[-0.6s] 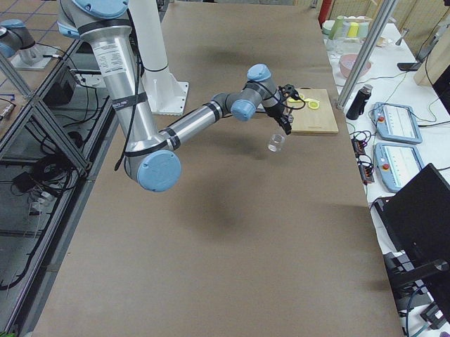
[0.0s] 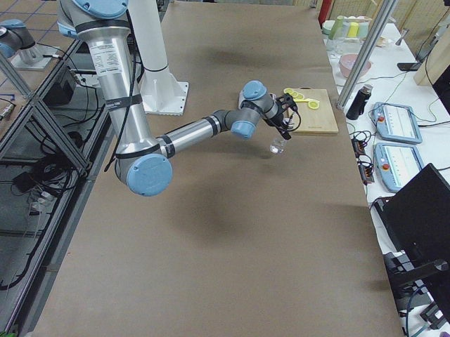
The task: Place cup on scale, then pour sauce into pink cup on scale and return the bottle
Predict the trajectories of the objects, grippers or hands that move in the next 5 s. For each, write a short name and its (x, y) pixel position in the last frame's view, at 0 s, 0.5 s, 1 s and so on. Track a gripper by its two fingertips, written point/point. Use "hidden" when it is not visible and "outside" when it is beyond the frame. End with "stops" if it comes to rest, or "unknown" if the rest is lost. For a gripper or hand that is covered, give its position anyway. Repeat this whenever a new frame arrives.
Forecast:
robot's right gripper: (284, 128)/(289, 138) (286, 134)/(291, 143) (287, 137)/(293, 146) (287, 135)/(293, 145) (287, 135)/(293, 144) (286, 135)/(292, 145) (285, 134)/(292, 146) (283, 134)/(292, 147) (277, 137)/(286, 151) (272, 136)/(280, 150) (258, 144)/(266, 158)

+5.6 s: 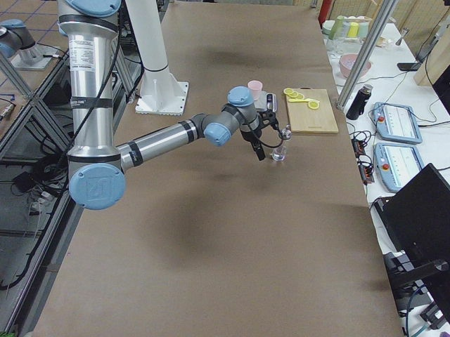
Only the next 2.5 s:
robot's right gripper: (255, 144)/(262, 159) (277, 154)/(286, 171) (293, 177)/(304, 196) (299, 193)/(309, 215) (290, 196)/(298, 221) (276, 189)/(283, 213)

